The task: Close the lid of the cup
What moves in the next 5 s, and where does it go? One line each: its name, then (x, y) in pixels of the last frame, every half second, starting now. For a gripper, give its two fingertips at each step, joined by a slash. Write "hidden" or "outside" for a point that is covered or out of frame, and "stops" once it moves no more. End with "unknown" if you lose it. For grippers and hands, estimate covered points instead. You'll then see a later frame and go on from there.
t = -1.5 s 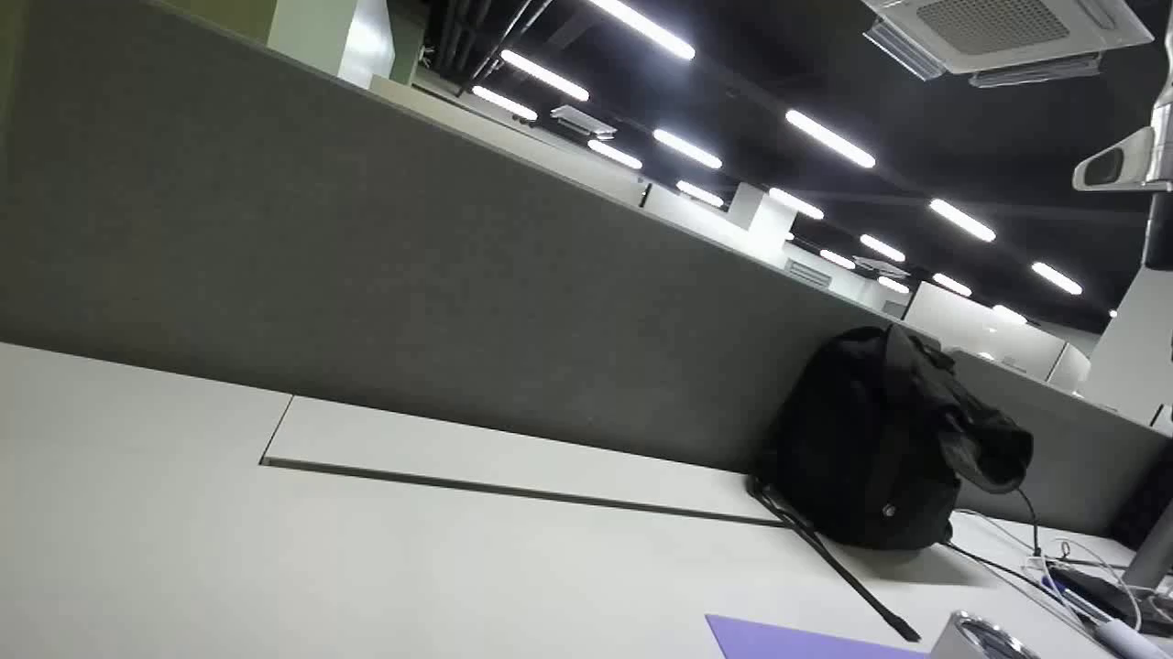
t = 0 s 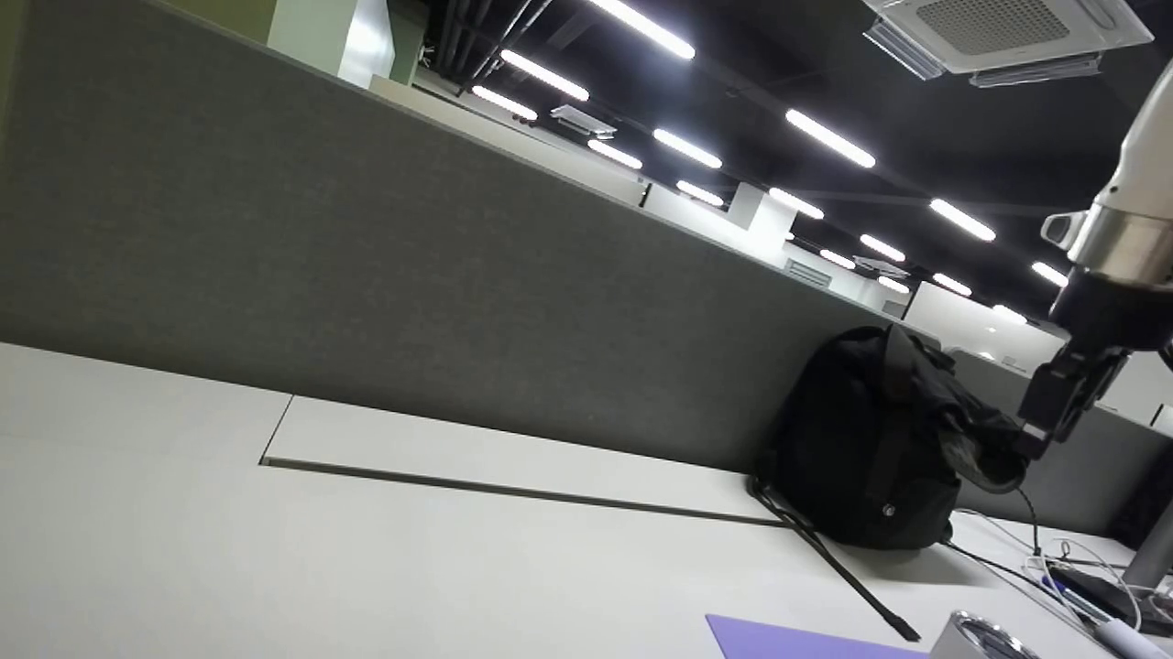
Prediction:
gripper: (1048, 436)/(1025, 453) (1007, 519)/(1005, 521) (1004, 526)/(1004, 527) (997, 561)/(997, 562) (994, 618)/(993, 618) (1001, 631)/(1001, 632) (996, 640)/(996, 640) (999, 650)/(999, 650) (998, 592)/(997, 593) (996, 540)/(978, 540) (1010, 524)/(976, 520)

